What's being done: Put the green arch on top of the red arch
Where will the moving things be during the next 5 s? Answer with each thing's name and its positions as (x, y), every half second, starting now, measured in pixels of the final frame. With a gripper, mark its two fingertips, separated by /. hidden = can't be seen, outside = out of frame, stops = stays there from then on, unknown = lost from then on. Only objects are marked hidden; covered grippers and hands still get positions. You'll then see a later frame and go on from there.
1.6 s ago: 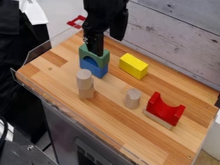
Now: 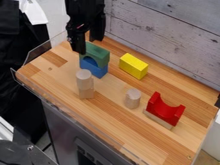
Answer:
green arch block: (94, 55) (94, 55) (94, 55) (100, 51) (110, 43) (120, 36) (146, 55) (166, 76) (172, 88) (170, 95) (170, 101)
black robot gripper: (80, 53)/(96, 41) (83, 49)/(99, 36) (84, 54)/(99, 42) (91, 52)/(104, 42) (103, 46)/(113, 37) (114, 39)/(122, 33) (140, 58)/(148, 52) (159, 80)/(167, 72) (166, 92)/(174, 84) (165, 99)/(173, 91) (165, 104)/(174, 96)

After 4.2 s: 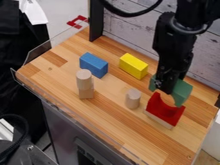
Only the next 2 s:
green arch block: (171, 89) (170, 99) (170, 101) (171, 99) (169, 96)
black robot gripper: (165, 93)/(173, 85) (165, 103)/(174, 94) (165, 104)/(174, 95) (166, 101)/(174, 93) (164, 100)/(172, 91)

